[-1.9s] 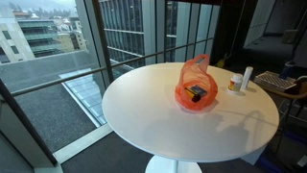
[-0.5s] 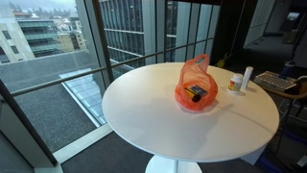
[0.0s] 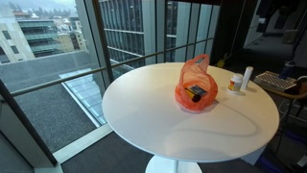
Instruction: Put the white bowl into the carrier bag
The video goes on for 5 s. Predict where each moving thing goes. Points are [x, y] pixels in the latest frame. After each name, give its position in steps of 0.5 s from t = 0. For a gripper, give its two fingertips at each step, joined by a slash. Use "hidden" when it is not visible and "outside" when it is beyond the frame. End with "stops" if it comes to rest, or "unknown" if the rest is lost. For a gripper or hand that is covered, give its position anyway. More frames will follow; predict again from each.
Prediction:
gripper: [279, 29]/[262, 33] [272, 37]/[253, 39] [269, 39]/[250, 41] [261, 48]/[242, 49] [254, 57]/[239, 59] [249, 57]/[235, 59] [246, 64]/[231, 66] [247, 70]/[232, 72] [245, 72]/[231, 75] [243, 75]/[230, 78] [238, 74]/[231, 75]

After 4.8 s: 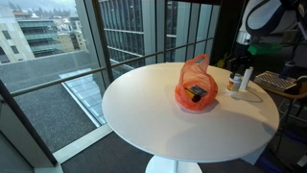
white pill bottle with yellow label: [234, 84] [233, 74] [229, 67] [221, 65] [213, 65] [206, 63] [201, 66] [203, 69] [206, 72] [208, 77] [209, 82]
gripper: [239, 76]/[232, 78] [238, 67]/[231, 69] [235, 58]/[228, 59] [226, 56]/[219, 57] [219, 53]/[212, 54] [212, 52]/[204, 53] [206, 58]/[199, 59] [207, 61]/[200, 62] [211, 63]/[203, 64] [213, 69]/[206, 70] [214, 73]/[207, 75]

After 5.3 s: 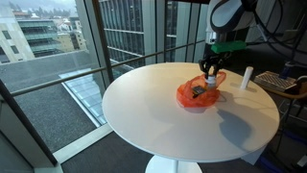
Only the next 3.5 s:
gripper: [214, 77]/[207, 78] [215, 77]/[207, 79] [219, 74]/[204, 77] [225, 70]/[210, 74] [242, 63]/[228, 68] [260, 55]/[245, 60] [281, 40]/[266, 44] [291, 32]/[275, 35]

